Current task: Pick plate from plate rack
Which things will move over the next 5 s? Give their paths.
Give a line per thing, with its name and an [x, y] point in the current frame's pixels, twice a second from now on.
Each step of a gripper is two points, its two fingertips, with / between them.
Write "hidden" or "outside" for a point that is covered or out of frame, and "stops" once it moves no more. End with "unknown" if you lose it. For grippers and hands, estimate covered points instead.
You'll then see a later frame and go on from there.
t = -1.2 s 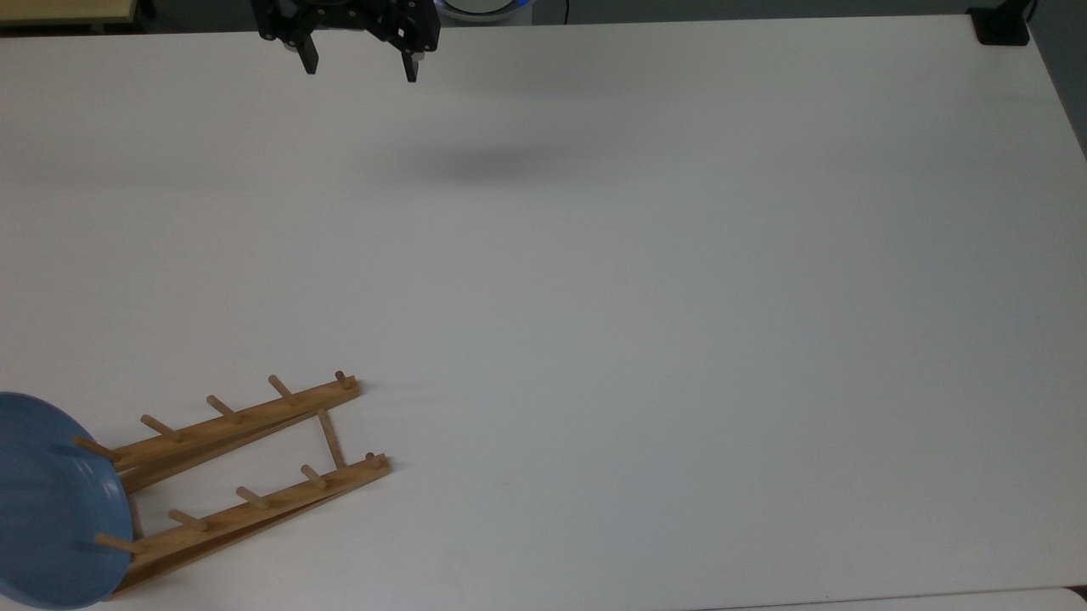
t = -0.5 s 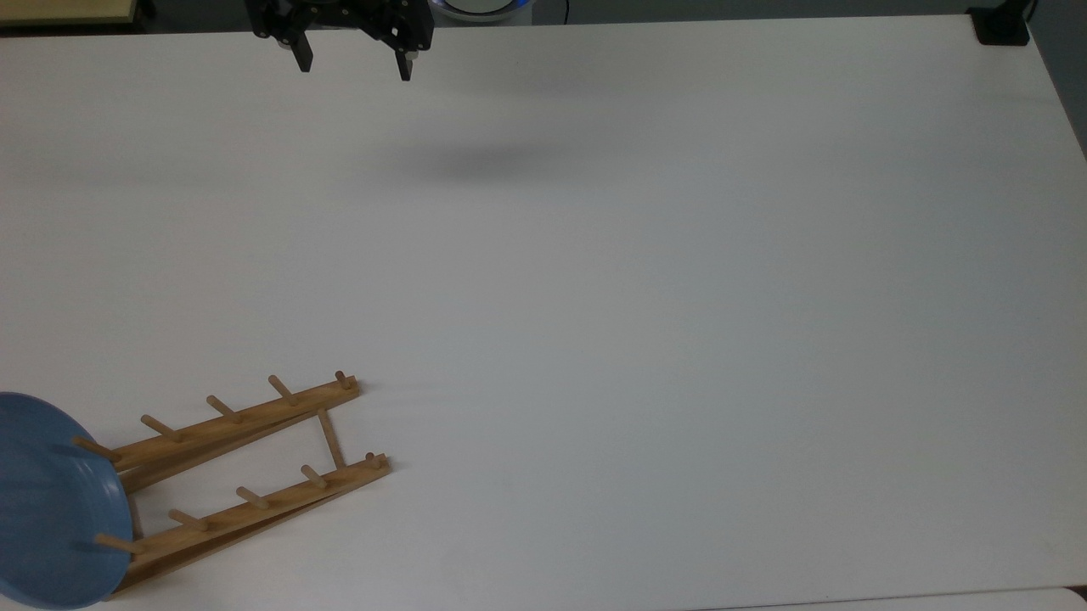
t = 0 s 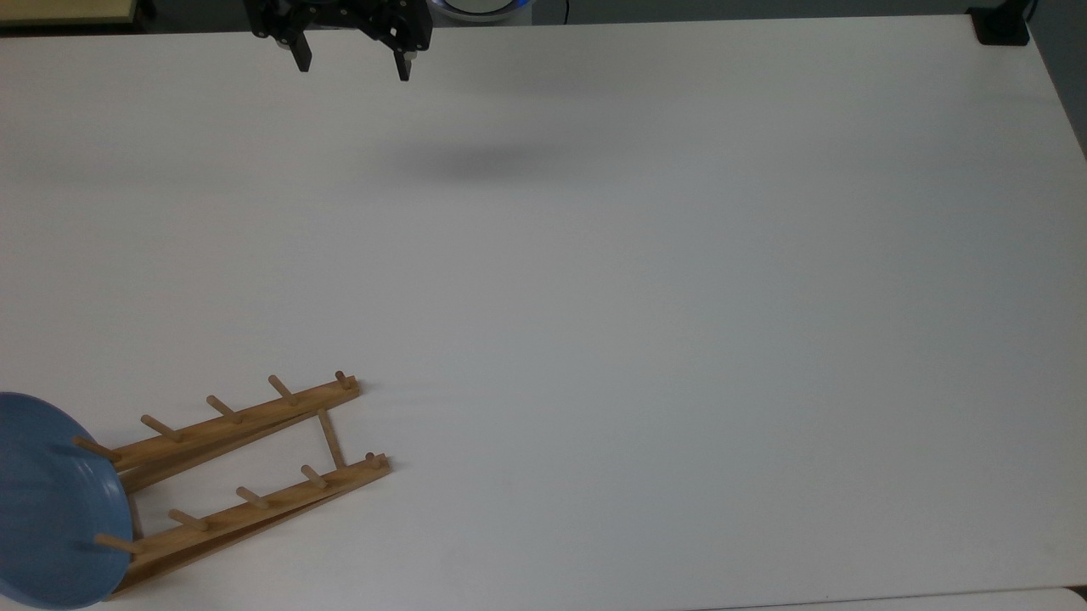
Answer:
blue plate: [34, 501] [34, 501] [34, 501] [34, 501] [34, 501] [34, 501] [34, 501] [34, 501] [34, 501] [24, 505] [6, 509]
gripper: [310, 64]/[401, 74] [275, 82]/[371, 95] [117, 171]/[228, 200] outside/[69, 298] outside/[14, 349] outside outside outside/[8, 416] outside/[7, 432] outside outside

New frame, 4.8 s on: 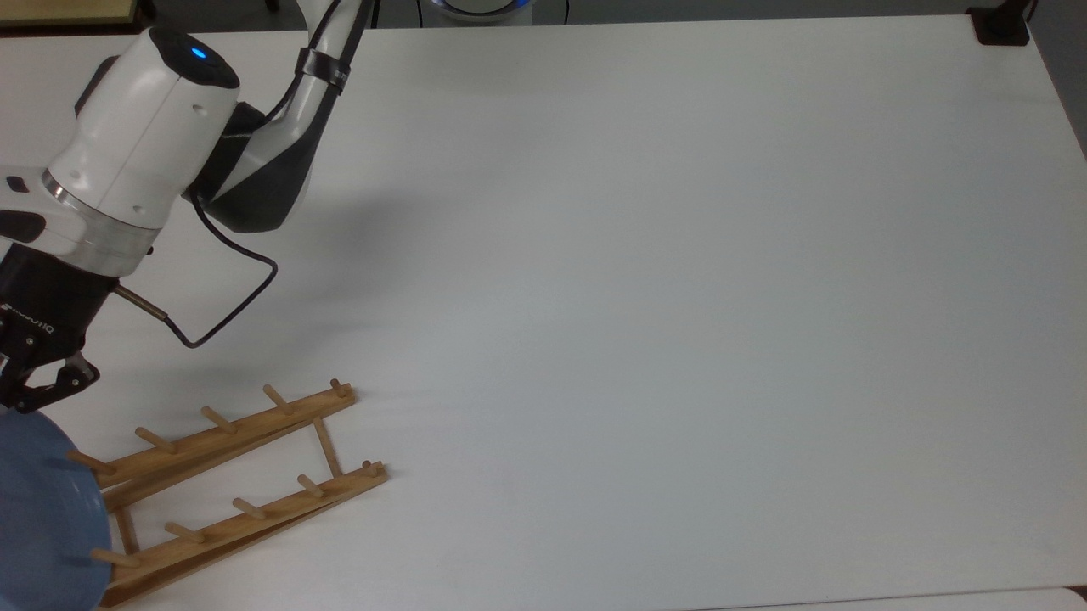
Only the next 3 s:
blue plate: [10, 511] [0, 506] [103, 464] [300, 381] [467, 261] [485, 202] [458, 194]
gripper: outside outside outside [324, 337]/[328, 339] [459, 235]/[465, 236] [395, 193]/[400, 191] [367, 210]/[392, 203]

